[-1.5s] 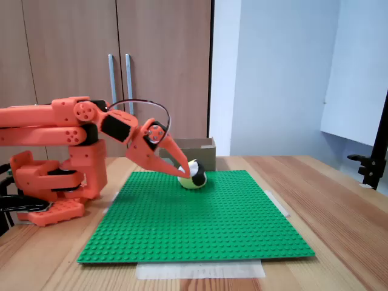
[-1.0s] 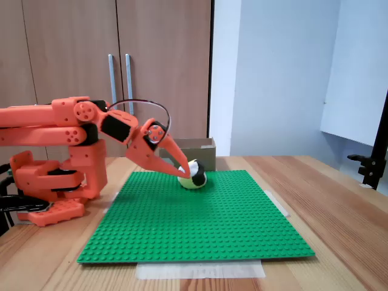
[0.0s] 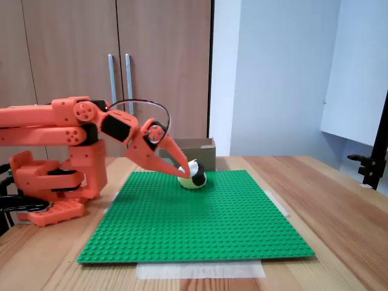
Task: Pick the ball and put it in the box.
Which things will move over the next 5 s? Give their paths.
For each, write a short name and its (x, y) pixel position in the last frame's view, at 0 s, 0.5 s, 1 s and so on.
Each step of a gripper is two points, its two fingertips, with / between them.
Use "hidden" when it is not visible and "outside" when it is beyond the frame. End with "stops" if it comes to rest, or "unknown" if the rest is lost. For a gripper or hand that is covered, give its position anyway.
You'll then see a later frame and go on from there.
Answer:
gripper: (187, 189)/(187, 189) (187, 189)/(187, 189) (187, 189)/(187, 189) (187, 189)/(187, 189) (187, 188)/(187, 188) (186, 188)/(186, 188) (190, 173)/(190, 173) (196, 154)/(196, 154) (200, 139)/(200, 139) (195, 144)/(195, 144) (193, 149)/(194, 149)

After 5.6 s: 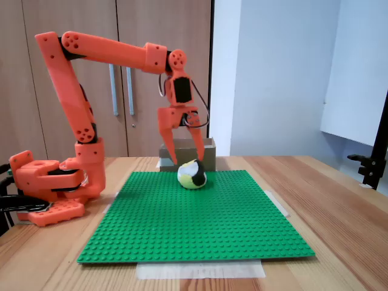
white, black and yellow ball: (192, 175) (192, 175) (192, 175) (192, 175) (192, 175) (191, 175) (192, 168) (196, 152) (200, 136) (191, 124) (183, 119)
gripper: (183, 165)/(204, 161) (183, 169)/(211, 164) (183, 175)/(207, 170) (182, 177)/(202, 172) (185, 178)/(203, 174) (186, 179)/(202, 174) (189, 172)/(192, 171) (194, 160)/(197, 159) (203, 135)/(205, 133) (194, 117)/(196, 116) (183, 115)/(184, 114)

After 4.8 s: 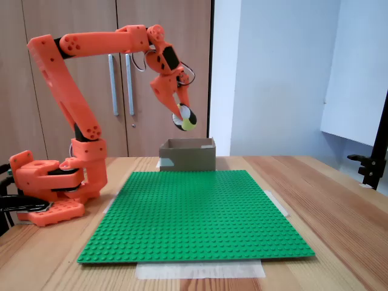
white, black and yellow ball: (184, 118) (181, 120) (185, 127) (187, 131) (189, 137) (191, 149) (192, 156) stops
gripper: (186, 116)/(188, 114) (182, 116)/(183, 115) (186, 125)/(187, 123) (189, 129)/(190, 128) (189, 134)/(193, 130) (189, 132)/(196, 126) (193, 119)/(194, 119) (195, 112)/(195, 112) (198, 116)/(198, 116) (193, 137)/(193, 137) (193, 163)/(193, 163)

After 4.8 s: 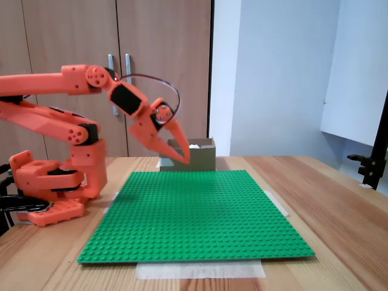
gripper: (195, 155)/(195, 155) (189, 176)/(189, 176) (187, 184)/(187, 184) (185, 189)/(185, 189) stops

